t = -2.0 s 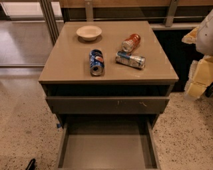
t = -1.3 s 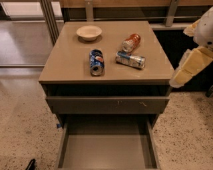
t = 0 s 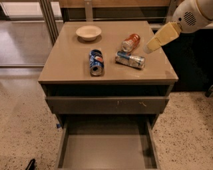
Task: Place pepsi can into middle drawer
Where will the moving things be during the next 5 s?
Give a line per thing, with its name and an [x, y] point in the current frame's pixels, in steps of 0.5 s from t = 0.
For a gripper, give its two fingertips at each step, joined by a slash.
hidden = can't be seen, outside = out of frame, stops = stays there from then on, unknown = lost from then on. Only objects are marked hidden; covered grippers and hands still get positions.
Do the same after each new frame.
robot gripper with yellow fingers: [146, 50]/[166, 26] [136, 50]/[159, 28] [122, 50]/[145, 31] [107, 52]/[130, 35] [105, 54]/[128, 37] [107, 55]/[130, 41] [99, 55]/[129, 50] [88, 53]/[116, 46] [86, 53]/[112, 46] [85, 54]/[112, 47] [81, 55]/[110, 49]

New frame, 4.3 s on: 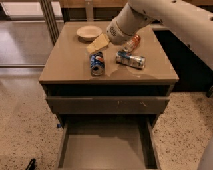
robot gripper with yellow fingers: [87, 53]/[112, 46] [82, 55]/[111, 49] [78, 56]/[109, 51] [76, 58]/[109, 54] [77, 61]/[110, 57] [78, 64]/[112, 61] [85, 65]/[109, 60] [92, 64]/[107, 59] [92, 65]/[106, 59] stops

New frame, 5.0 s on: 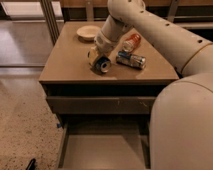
blue pepsi can: [99, 61] [112, 63] [119, 70] [125, 79] [130, 85] [131, 88] [130, 87] [133, 102] [134, 114] [135, 123] [135, 127]
robot gripper with yellow fingers: [92, 65]/[105, 59] [104, 68]/[115, 62] [111, 76]/[121, 67] [116, 83]/[124, 74] [120, 89]/[127, 80] [121, 91]/[128, 82] [119, 90]/[127, 82] [123, 104]/[131, 97] [125, 115]/[132, 108] [126, 123]/[133, 117] [126, 127]/[133, 121]

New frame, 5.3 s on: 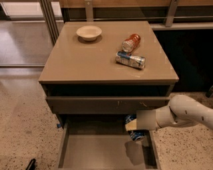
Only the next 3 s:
blue pepsi can: [135, 127] [130, 137] [124, 142] [123, 144] [121, 144] [120, 144] [110, 157]
robot gripper with yellow fingers: [126, 128]/[133, 122] [122, 135]/[129, 131] [117, 140]/[124, 136] [116, 141]/[122, 138] [114, 142]/[121, 138] [112, 141]/[120, 137] [107, 139]/[125, 130]

